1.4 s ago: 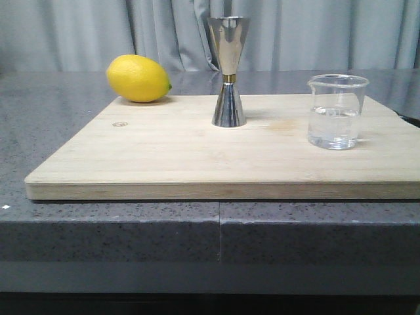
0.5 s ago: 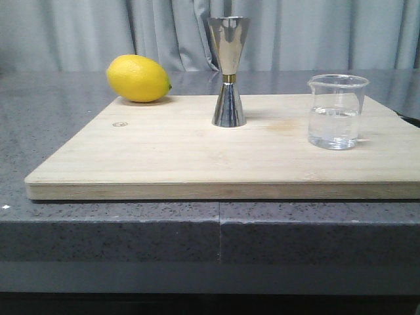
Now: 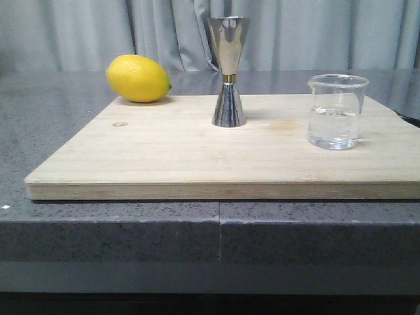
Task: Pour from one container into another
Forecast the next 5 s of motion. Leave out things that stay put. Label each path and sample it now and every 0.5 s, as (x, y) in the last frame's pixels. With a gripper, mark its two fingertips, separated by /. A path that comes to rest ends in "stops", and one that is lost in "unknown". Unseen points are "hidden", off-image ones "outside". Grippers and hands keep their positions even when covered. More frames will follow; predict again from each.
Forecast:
robot's left gripper: outside outside outside outside outside outside outside (157, 65)/(168, 59) (196, 64)/(209, 61) (229, 82)/(243, 82) (232, 83)/(248, 85)

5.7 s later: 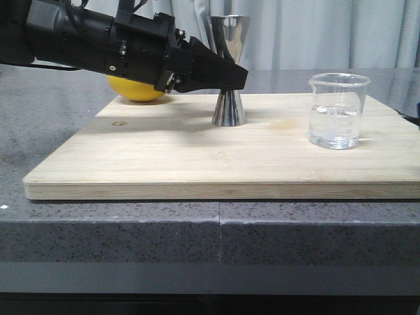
steel jigger: (229, 71) (228, 68) (234, 62) (238, 58) (240, 54) (241, 48) stops
small glass beaker: (337, 112) (337, 112) (337, 112) (337, 112) (337, 112) (335, 111) (334, 111) (335, 110) (336, 106) (334, 95) (320, 18)
robot's left gripper: (236, 80)/(244, 80) (238, 80)/(242, 80) (242, 76)/(246, 76) (253, 58)/(256, 58) (254, 65)/(256, 66) (253, 58)/(255, 58) (253, 58)/(255, 58) (252, 60)/(254, 60) stops
robot's right gripper: outside (381, 124)/outside (378, 111)/outside (371, 112)/(419, 107) (325, 121)/(369, 114) (313, 115)/(357, 109) (302, 122)/(344, 116) (314, 113)/(348, 109) (316, 107)/(347, 104) (315, 101)/(346, 97) (305, 17)/(337, 12)

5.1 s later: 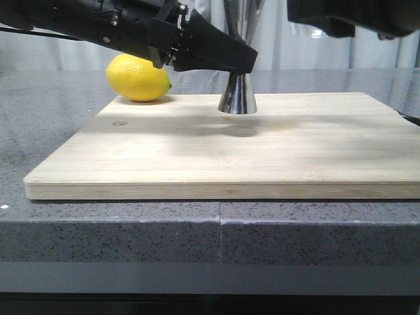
steel jigger: (241, 47) (241, 48) (245, 49) (256, 51) (256, 51) (256, 51) (256, 52) (256, 52) (256, 51) stops
robot's left gripper: (252, 62)/(254, 62) (251, 64)/(253, 64) (256, 65)/(258, 65) (265, 66)/(267, 67) stops
robot's right gripper: (302, 3)/outside outside outside outside outside outside outside stops

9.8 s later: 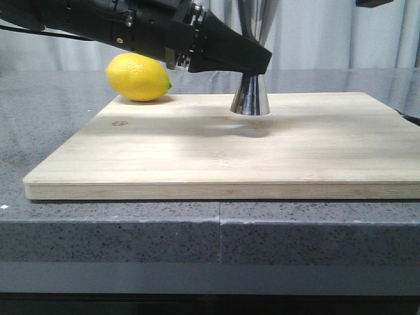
small glass beaker: hidden hidden hidden hidden (401, 49) (376, 65) (358, 83) (351, 84) (349, 86) stops
robot's right gripper: outside outside outside outside (393, 52)/outside (361, 76)/(392, 70) (343, 92)/(372, 86) (338, 91)/(366, 84) (335, 92)/(363, 85) stops

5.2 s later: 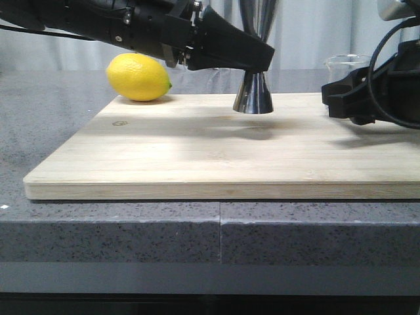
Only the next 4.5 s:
steel jigger: (256, 43) (256, 43) (256, 43) (256, 43) (256, 43) (256, 43) (241, 39) (216, 35) (209, 44) (207, 56)
robot's left gripper: (267, 59)/(270, 60) (267, 59)/(270, 60) (267, 59)/(270, 60) (267, 59)/(270, 60) (267, 59)/(270, 60) (267, 59)/(270, 60) (265, 59)/(267, 59) (220, 46)/(222, 47) (218, 56)/(220, 57) (217, 62)/(219, 63)
robot's right gripper: (335, 92)/(363, 85) (335, 92)/(363, 85) (334, 88)/(364, 81) (334, 88)/(364, 80) (329, 88)/(371, 79) (329, 78)/(373, 70) outside outside outside outside

